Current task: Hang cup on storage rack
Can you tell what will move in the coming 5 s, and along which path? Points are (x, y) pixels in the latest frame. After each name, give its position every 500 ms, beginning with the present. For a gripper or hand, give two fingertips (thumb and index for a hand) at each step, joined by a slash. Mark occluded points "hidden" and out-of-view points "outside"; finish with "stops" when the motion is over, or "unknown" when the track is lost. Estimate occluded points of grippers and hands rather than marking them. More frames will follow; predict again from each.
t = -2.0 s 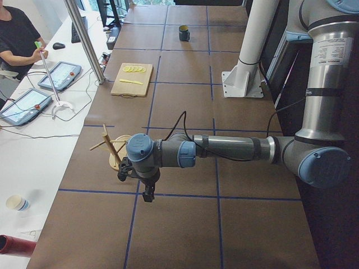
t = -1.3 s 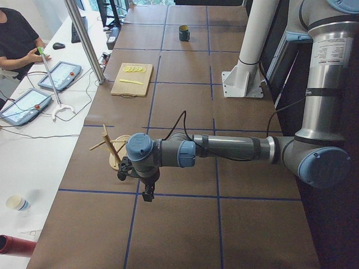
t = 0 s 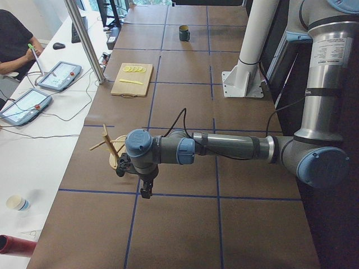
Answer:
dark teal mug with yellow interior: (184, 34) (184, 34) (184, 34) (184, 34) (184, 34) (183, 32) (181, 29) (180, 28) (179, 42) (178, 55) (177, 64)
reacher stick with green handle: (38, 63) (28, 45) (19, 28) (18, 24) (20, 24) (19, 25) (13, 28) (7, 31) (4, 33) (1, 35) (1, 35)
hand on the left: (33, 49)/(36, 54) (35, 49)/(39, 52) (37, 48)/(41, 51) (37, 50)/(41, 52) (36, 53)/(40, 55) (35, 53)/(39, 55) (34, 50)/(37, 54) (31, 47)/(35, 51) (22, 42)/(25, 47) (13, 38)/(15, 42) (12, 37)/(14, 41)
hand on the right: (31, 48)/(31, 53) (26, 41)/(24, 44) (20, 33)/(17, 34) (21, 33)/(17, 35) (25, 36)/(21, 38) (25, 38)/(21, 41) (22, 39)/(18, 43) (20, 40)/(15, 44) outside outside outside
robot's right gripper: (173, 7)/(174, 3) (179, 16)/(180, 12) (181, 24)/(182, 19) (182, 27)/(182, 23) (182, 31)/(183, 26) (183, 32)/(183, 29) (183, 28)/(183, 28) (179, 22)/(179, 22) (176, 24)/(176, 24) (179, 49)/(179, 49) (177, 69)/(177, 68)

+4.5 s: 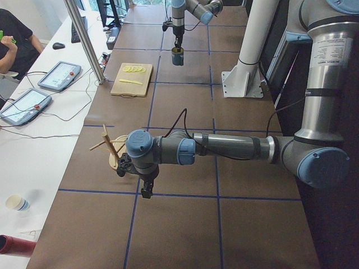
dark teal mug with yellow interior: (178, 57) (177, 65) (176, 73) (176, 78) (177, 80) (177, 80) (177, 80) (177, 80) hidden hidden hidden
robot's left gripper: (151, 194)/(156, 174) (151, 195)/(156, 175) (151, 194)/(156, 174) (151, 195)/(156, 175) (151, 194)/(156, 174) (147, 190)/(153, 171) (147, 154)/(158, 139) (156, 124)/(166, 112) (167, 94)/(178, 84) (170, 88)/(181, 80) (176, 87)/(188, 81)
robot's right gripper: (179, 52)/(179, 52) (177, 69)/(177, 69) (177, 72)/(178, 72) (178, 74)/(179, 73) (176, 75)/(179, 70) (173, 72)/(178, 66) (167, 53)/(172, 48) (164, 32)/(167, 29) (165, 21)/(165, 16) (168, 12)/(166, 8) (171, 11)/(170, 6)

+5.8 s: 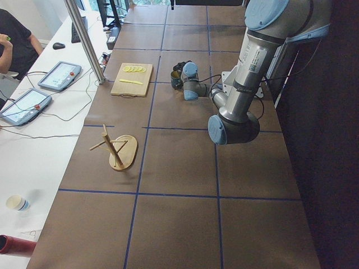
dark teal mug with yellow interior: (177, 80) (177, 80) (177, 80) (176, 79) (174, 78) (172, 76) (164, 72) (151, 68) (140, 68) (131, 74) (122, 79)
hand on the left: (7, 36)/(10, 39) (7, 36)/(9, 39) (7, 36)/(9, 39) (7, 35)/(10, 38) (7, 34)/(9, 37) (7, 32)/(9, 36) (8, 32)/(10, 36) (9, 32)/(11, 36) (9, 33)/(11, 35) (10, 34)/(11, 34) (11, 35)/(11, 32)
robot's left gripper: (178, 88)/(189, 83) (178, 88)/(186, 84) (179, 88)/(185, 85) (177, 88)/(184, 84) (177, 88)/(184, 84) (178, 86)/(180, 85) (170, 79)/(172, 77) (160, 75)/(161, 72) (149, 71)/(149, 67) (142, 71)/(141, 67) (133, 77)/(131, 73)
robot's right gripper: (172, 10)/(172, 6) (172, 10)/(172, 6) (172, 10)/(172, 6) (172, 11)/(172, 6) (172, 11)/(172, 6) (172, 11)/(172, 6) (172, 10)/(171, 6) (173, 6)/(173, 2) (175, 3)/outside stops

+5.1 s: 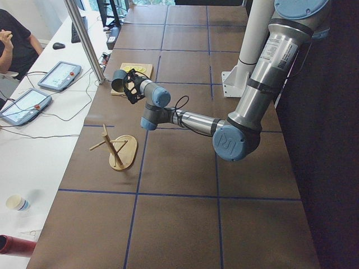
dark teal mug with yellow interior: (119, 81) (116, 89) (112, 98) (109, 107) (104, 115) (107, 124) (108, 130) (102, 134) stops
robot's left gripper: (131, 78)/(129, 75) (126, 88)/(125, 85) (123, 95)/(122, 93) (116, 101)/(115, 99) (112, 109)/(110, 107) (116, 118)/(114, 117) (120, 122)/(118, 121) (123, 125)/(117, 122) (126, 126)/(117, 120) (136, 123)/(127, 117) (137, 122)/(127, 111)

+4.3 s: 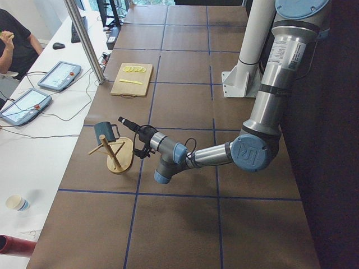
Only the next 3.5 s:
reacher stick with green handle: (2, 34) hidden hidden hidden hidden hidden hidden (31, 18)
hand on the left: (13, 36)/(13, 33) (10, 37)/(10, 34) (8, 38)/(7, 34) outside outside outside (14, 40)/(15, 37) (20, 40)/(25, 43)
robot's left gripper: (129, 124)/(120, 119) (141, 122)/(131, 114) (133, 126)/(125, 108) (127, 148)/(126, 124) (127, 184)/(130, 162) (150, 213)/(154, 191) (163, 207)/(167, 186) (164, 206)/(167, 186)

